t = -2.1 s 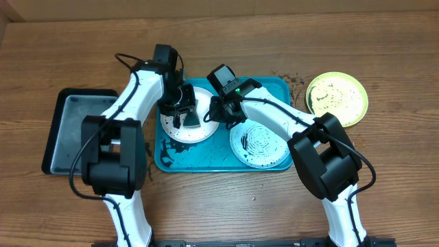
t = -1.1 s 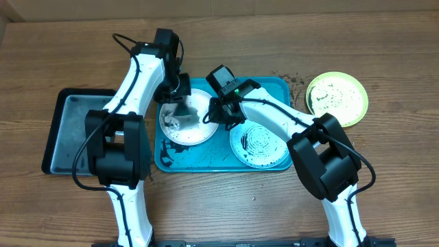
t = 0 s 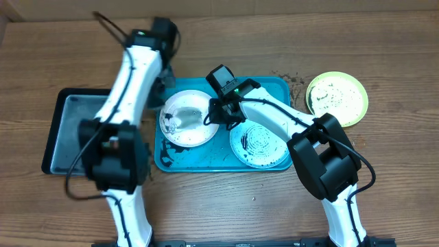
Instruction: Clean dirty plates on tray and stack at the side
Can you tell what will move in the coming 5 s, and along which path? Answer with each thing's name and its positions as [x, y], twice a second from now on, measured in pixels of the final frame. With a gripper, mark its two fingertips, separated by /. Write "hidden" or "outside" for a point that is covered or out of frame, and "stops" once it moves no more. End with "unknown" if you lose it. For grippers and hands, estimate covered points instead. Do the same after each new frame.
white plate: [189, 118] [186, 101] [184, 98] [189, 110] [190, 104] [339, 71] [337, 90] [336, 98] stops
green sponge: [155, 100] [89, 103] [72, 111] [72, 111] [74, 110] [74, 110] stops
robot's left gripper: [150, 92]/[150, 92] [71, 98]/[71, 98] [61, 106]/[61, 106] [61, 106]/[62, 106] [64, 105]/[64, 105] [64, 104]/[64, 104] [66, 101]/[66, 101] stops
robot's right gripper: [220, 117]/[220, 117] [220, 79]/[220, 79] [192, 79]/[192, 79] [194, 91]/[194, 91] [218, 80]/[218, 80] [371, 87]/[371, 87] [361, 101]/[379, 113] [283, 112]/[311, 113] [283, 135]/[295, 135] [285, 139]/[294, 139] [283, 138]/[292, 139]

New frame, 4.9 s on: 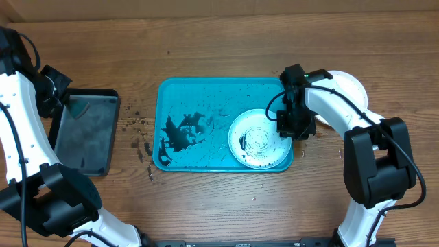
light blue plate: [259, 139] [257, 139] [237, 135] [218, 128] [219, 128] [215, 120] [213, 117] stops
green sponge: [77, 108] [77, 108] [98, 100] [161, 94] [195, 107] [202, 106] [206, 113] [208, 118] [201, 112] [214, 115] [199, 120]
robot's left gripper: [67, 101]/[67, 100] [67, 100]/[68, 100] [83, 91]/[83, 91] [164, 82]/[164, 82] [196, 96]/[196, 96] [204, 97]/[204, 97] [208, 105]/[208, 105] [213, 111]/[213, 111] [184, 115]/[184, 115] [220, 102]/[220, 102] [197, 114]/[197, 114]
robot's right gripper: [283, 139]/[292, 140] [281, 136]/[290, 137] [258, 131]/[263, 131] [243, 122]/[250, 124] [248, 123]/[251, 123] [244, 118]/[244, 118] stops

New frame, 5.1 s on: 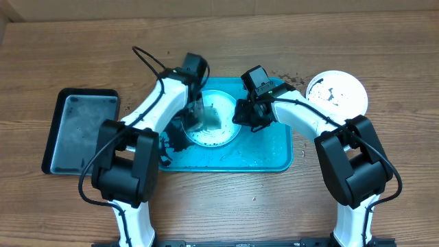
light blue plate: [211, 118] [215, 106] [209, 93] [204, 80] [203, 79] [202, 77] [281, 76] [344, 79] [339, 93] [337, 98] [337, 98]
green sponge: [193, 121] [111, 91] [98, 111] [85, 131] [84, 132] [82, 129] stops
robot's left gripper: [185, 114]/[185, 114] [106, 80]/[106, 80] [66, 113]/[66, 113] [78, 125]/[79, 123] [76, 128]/[84, 119] [58, 119]/[80, 92] stops
robot's right gripper: [242, 120]/[242, 120] [245, 101]/[245, 101] [224, 76]/[224, 76] [221, 68]/[221, 68] [219, 69]/[219, 69] [222, 69]/[222, 69] [263, 69]/[263, 69] [378, 102]/[378, 102] [357, 105]/[374, 119] [337, 99]/[363, 112] [298, 127]/[334, 135]

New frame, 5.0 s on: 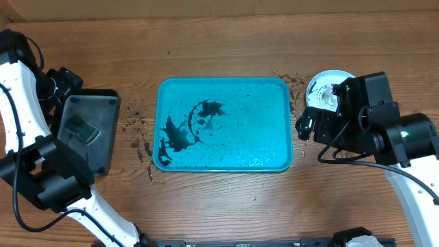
robot's left gripper: [58, 119]/[80, 91] [58, 119]/[80, 91] [59, 118]/[80, 91] [58, 118]/[80, 91] [58, 118]/[80, 91] [58, 118]/[80, 91] [62, 119]/[84, 92] [95, 101]/[123, 78] [117, 80]/[151, 65] [124, 136]/[156, 123] [120, 147]/[154, 140]
robot's right gripper: [298, 126]/[334, 134] [304, 120]/[341, 127] [313, 138]/[344, 137] [316, 138]/[348, 133] [318, 139]/[353, 138] stops

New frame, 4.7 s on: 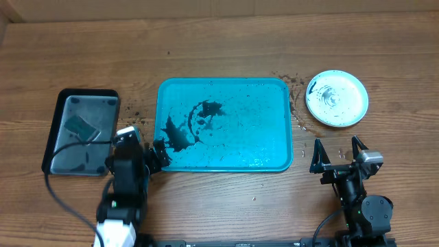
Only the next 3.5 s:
robot's left gripper: [123, 153]/[155, 142] [123, 144]/[159, 142] [126, 144]/[163, 146] [113, 148]/[149, 143] [120, 146]/[157, 144] stops

